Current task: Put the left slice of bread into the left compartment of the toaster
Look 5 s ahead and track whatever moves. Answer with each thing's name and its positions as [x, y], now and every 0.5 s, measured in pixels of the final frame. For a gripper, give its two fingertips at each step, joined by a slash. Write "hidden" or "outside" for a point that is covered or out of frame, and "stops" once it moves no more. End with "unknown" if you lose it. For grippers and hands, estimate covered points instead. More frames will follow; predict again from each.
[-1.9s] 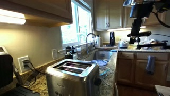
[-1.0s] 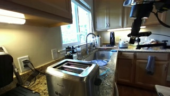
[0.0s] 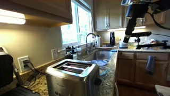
gripper: [127, 39]/[125, 42] [122, 40]/[120, 43] [119, 42]/[116, 45] [116, 43]/[112, 46] [113, 44]/[109, 48] [111, 46]/[106, 49] [108, 47]/[103, 51] [106, 50]/[100, 53] [106, 52]/[99, 56] [104, 54]/[97, 58] [102, 56]/[95, 60]

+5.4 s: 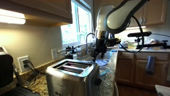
gripper: [101, 58]/[94, 61] [101, 59]/[93, 63] [100, 61]/[92, 64] [99, 62]/[91, 66] [99, 64]/[92, 67] [98, 65]/[91, 69] [98, 65]/[91, 69] [98, 67]/[92, 71] [96, 69]/[93, 71] [94, 69]/[93, 70] [92, 67]/[91, 68]

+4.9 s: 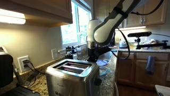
slice of toasted bread: hidden hidden [92, 62] [93, 56] [93, 51] [93, 47] [91, 48] [88, 48] [85, 54] [83, 59] [80, 65]
gripper: [93, 68]/[91, 68] [92, 63]/[91, 64] [93, 58]/[92, 59] [95, 54]/[94, 54] [95, 47]/[94, 47] [94, 43]/[93, 44] [92, 44]/[91, 44] [90, 44]/[89, 44] [87, 45]/[86, 46] [82, 51]/[80, 52] [81, 59]/[80, 60]

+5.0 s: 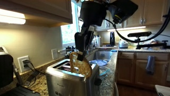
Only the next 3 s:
slice of toasted bread: [80, 65] [77, 61] [77, 56] [76, 56] [74, 57] [73, 59] [72, 77]
gripper: [81, 59]/[80, 60] [78, 55]/[76, 56] [77, 50]/[76, 50] [77, 51]/[75, 52] [75, 52]/[73, 53] [74, 53]/[72, 54] [75, 52]/[70, 55]

